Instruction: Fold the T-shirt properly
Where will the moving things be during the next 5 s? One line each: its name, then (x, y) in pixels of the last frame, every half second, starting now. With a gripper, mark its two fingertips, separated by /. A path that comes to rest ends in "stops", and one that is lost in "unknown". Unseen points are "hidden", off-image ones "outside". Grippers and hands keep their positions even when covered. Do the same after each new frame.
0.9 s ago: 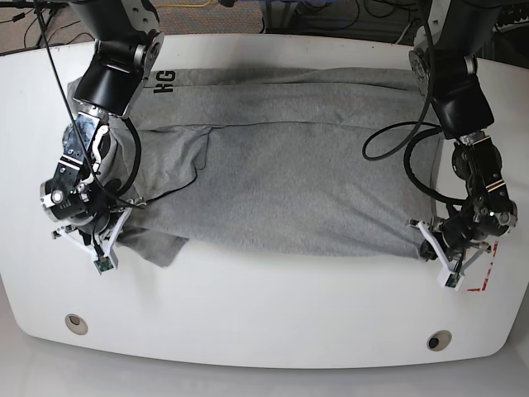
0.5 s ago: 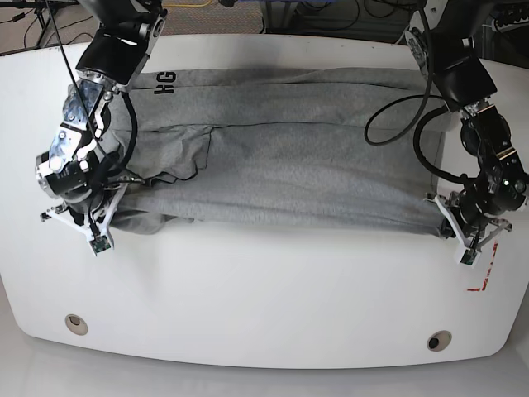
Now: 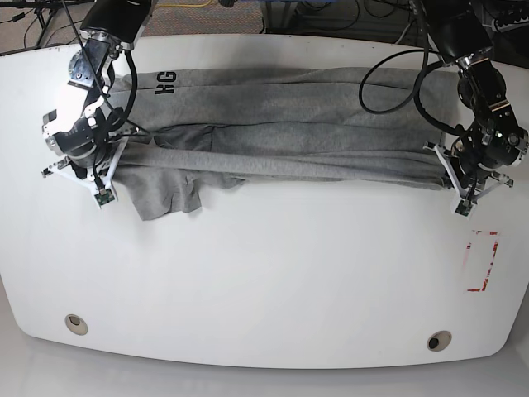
grey T-shirt: (264, 131) (262, 126) (261, 123) (261, 122) (261, 122) (261, 122) (261, 122) (261, 122) (261, 122) (261, 122) (264, 118)
robot's left gripper: (449, 181)/(448, 181) (445, 147)/(444, 146) (448, 133)/(441, 130) (460, 139)/(439, 129) (467, 157)/(446, 146) (469, 157)/(447, 146) (469, 157)/(447, 146) (469, 158)/(448, 147) (469, 158)/(448, 147) (470, 165)/(448, 154) (469, 164)/(448, 154)
robot's right gripper: (103, 165)/(101, 166) (108, 133)/(106, 134) (114, 124)/(106, 127) (117, 132)/(93, 140) (125, 184)/(100, 189) (146, 190)/(123, 194) (173, 196)/(152, 199) (169, 196)/(165, 197) (159, 207)/(158, 207) (160, 201)/(159, 201) (178, 145)/(178, 145)

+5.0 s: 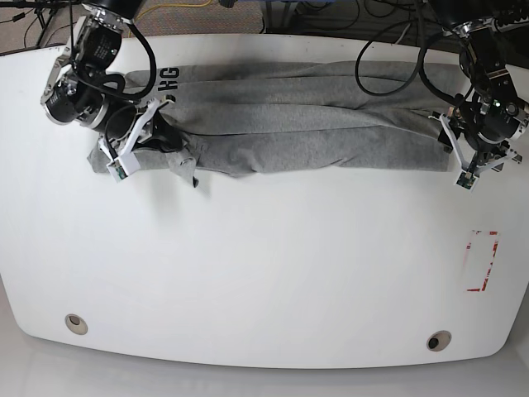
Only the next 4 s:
robot's left gripper: (469, 164)/(448, 154) (469, 164)/(447, 154) (469, 163)/(448, 153) (467, 161)/(445, 150) (461, 155)/(439, 147) (437, 134)/(416, 127) (447, 139)/(426, 132) (460, 161)/(437, 153) (482, 157)/(458, 151)
robot's right gripper: (178, 145)/(178, 145) (194, 101)/(194, 102) (194, 88)/(171, 109) (166, 114)/(155, 121) (150, 119)/(142, 123) (161, 120)/(152, 123) (158, 121)/(150, 125) (155, 141)/(146, 146) (155, 143)/(146, 148)

